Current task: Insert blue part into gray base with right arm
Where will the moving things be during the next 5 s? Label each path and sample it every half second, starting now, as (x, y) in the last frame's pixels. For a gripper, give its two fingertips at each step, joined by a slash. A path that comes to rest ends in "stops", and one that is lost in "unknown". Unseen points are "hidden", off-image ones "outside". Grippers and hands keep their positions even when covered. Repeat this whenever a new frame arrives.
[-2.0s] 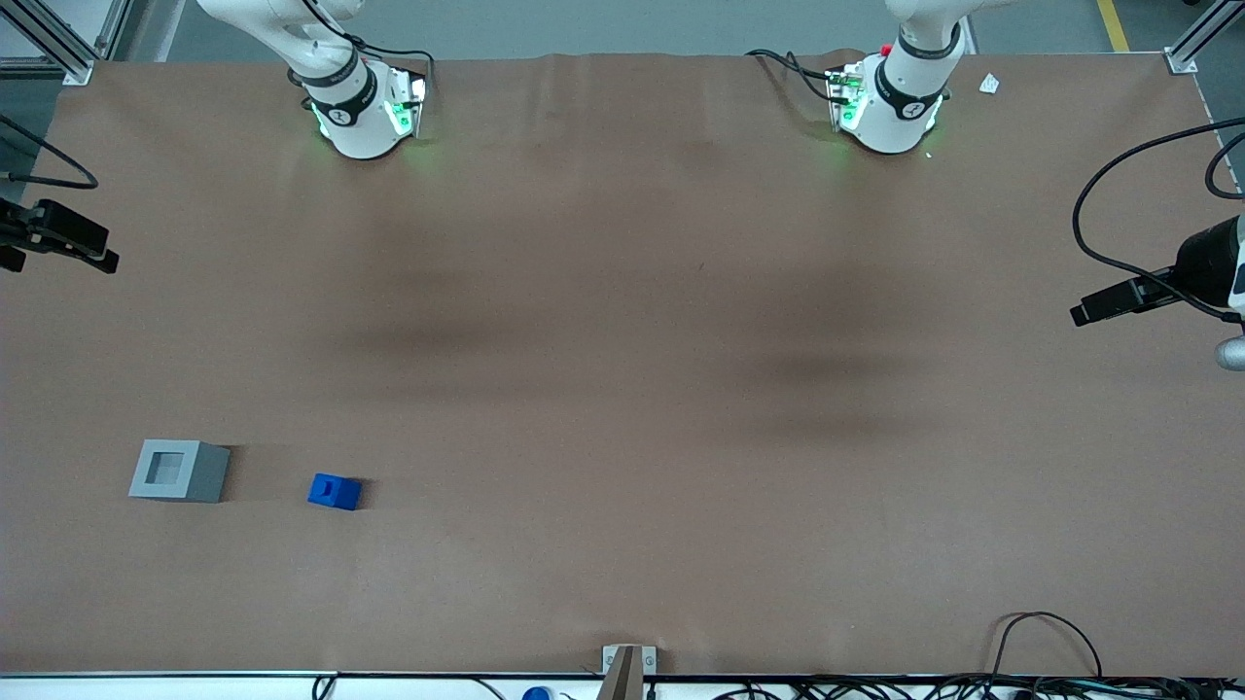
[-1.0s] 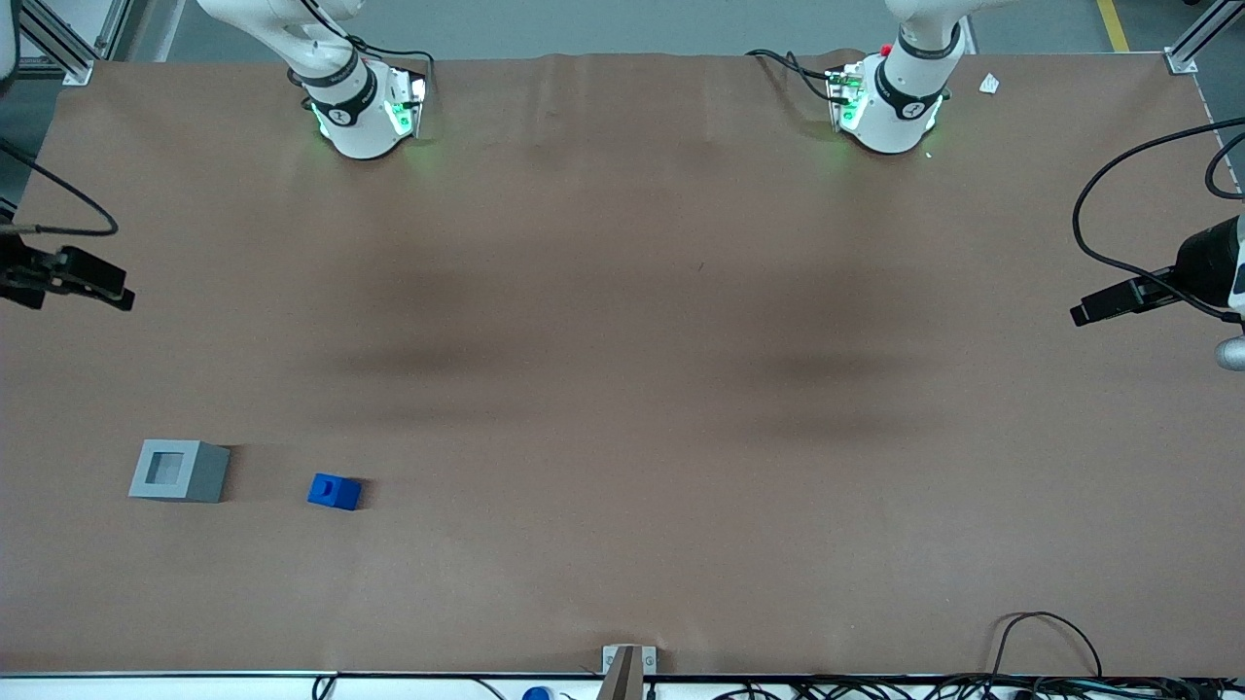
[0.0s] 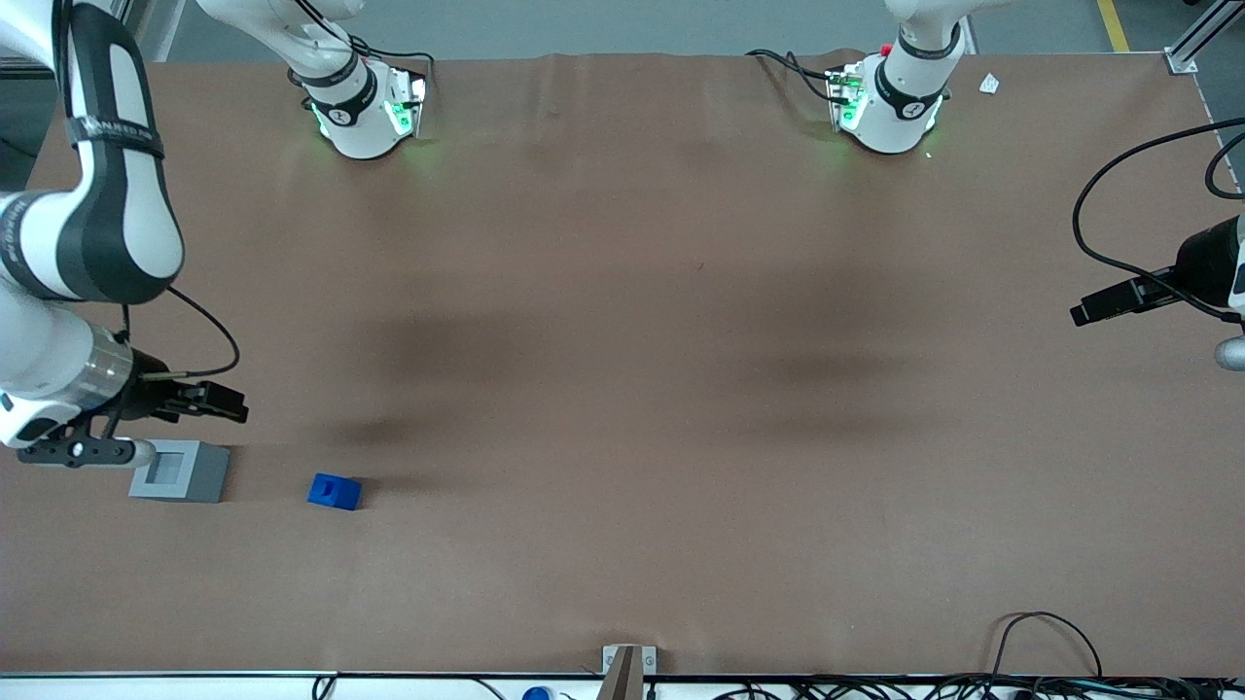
blue block: (335, 492) (335, 492) (335, 492) (335, 492) (335, 492) (335, 492) (335, 492) (332, 494) (315, 495) (223, 476) (153, 457)
gripper: (184, 418)/(245, 418) (230, 448)/(288, 450) (269, 466)/(323, 469) (285, 482)/(337, 486) (301, 485)/(349, 493) (308, 489)/(345, 496) (307, 491)/(341, 498) (312, 493)/(338, 498) (299, 500)/(327, 503) (193, 479)/(224, 482) (123, 461)/(153, 463)

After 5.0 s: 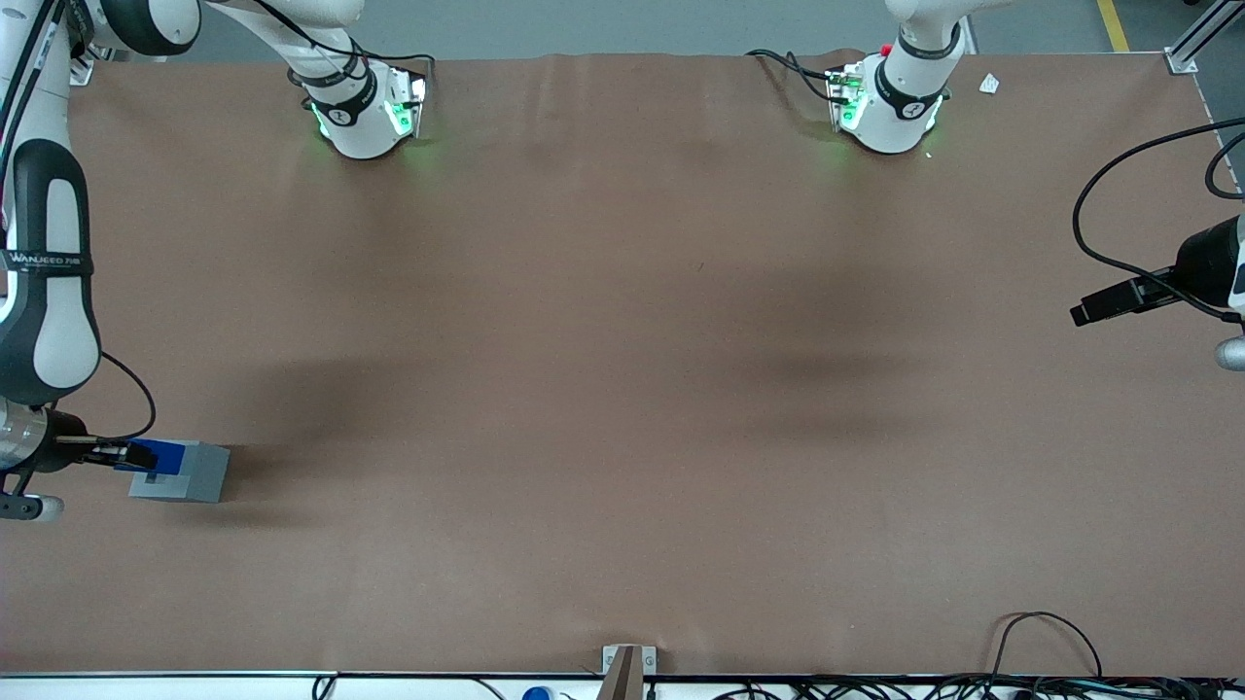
gripper: (124, 461)/(154, 463) (122, 466)/(152, 468) (118, 471)/(148, 472) (122, 470)/(152, 471) (136, 468)/(165, 469) (136, 468)/(168, 469) (124, 467)/(176, 470) (111, 456)/(165, 458) (51, 403)/(111, 403) outside/(56, 310) (56, 286)/(131, 288)

